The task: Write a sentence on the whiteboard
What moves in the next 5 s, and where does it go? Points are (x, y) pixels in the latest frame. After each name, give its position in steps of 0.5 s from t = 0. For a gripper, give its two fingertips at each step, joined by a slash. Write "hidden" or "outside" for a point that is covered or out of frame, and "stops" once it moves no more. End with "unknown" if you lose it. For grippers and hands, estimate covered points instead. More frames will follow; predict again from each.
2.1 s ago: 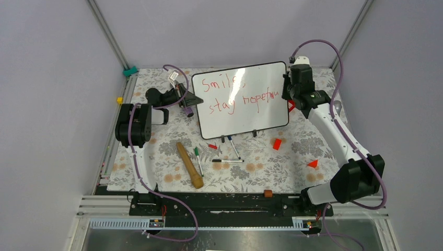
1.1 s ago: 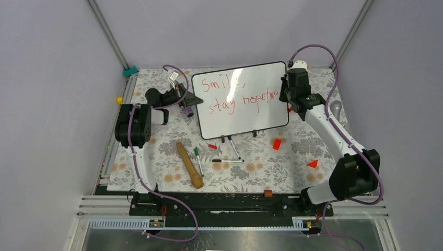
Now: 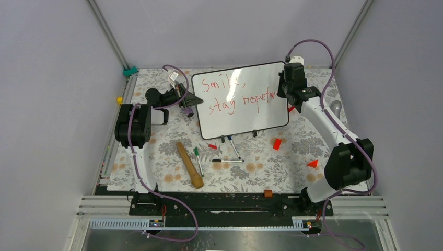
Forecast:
robot's left gripper: (203, 100)/(203, 100) (203, 100)/(203, 100) (203, 100)/(203, 100) (203, 100)/(203, 100) (203, 102)/(203, 103) (200, 105)/(200, 109) (180, 107)/(184, 111) (172, 118)/(186, 123) (161, 130)/(178, 129) (149, 140)/(165, 132) (162, 144)/(170, 133)
robot's right gripper: (282, 89)/(284, 89) (282, 90)/(284, 90) (283, 96)/(285, 96) (286, 96)/(288, 96) (288, 98)/(290, 98) (286, 97)/(288, 98) (284, 98)/(286, 98) (277, 98)/(279, 98) (277, 96)/(279, 97) (265, 101)/(267, 101) (266, 103)/(268, 103)

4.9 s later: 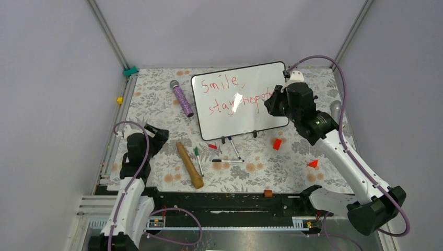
red marker with white barrel: (268, 105) (268, 108) (272, 109) (273, 108) (275, 108) (272, 112) (252, 128) (227, 148) (221, 153) stops
red marker cap: (213, 146) (213, 146) (213, 146) (213, 146) (213, 146) (212, 147) (207, 146) (199, 143) stops
robot's left gripper: (158, 142)/(167, 131) (184, 142)/(188, 135) (199, 144)/(204, 137) (205, 146)/(208, 141) (207, 148)/(210, 144) (210, 146)/(210, 146) (202, 147)/(203, 146) (192, 142)/(193, 141) (194, 142)/(194, 142) stops
robot's right gripper: (266, 102)/(267, 102) (267, 107)/(268, 107) (268, 107)/(270, 107) (271, 106)/(272, 106) (274, 105)/(275, 105) (273, 106)/(275, 106) (247, 134)/(248, 134) (221, 153)/(222, 152) (218, 153)/(219, 151) stops

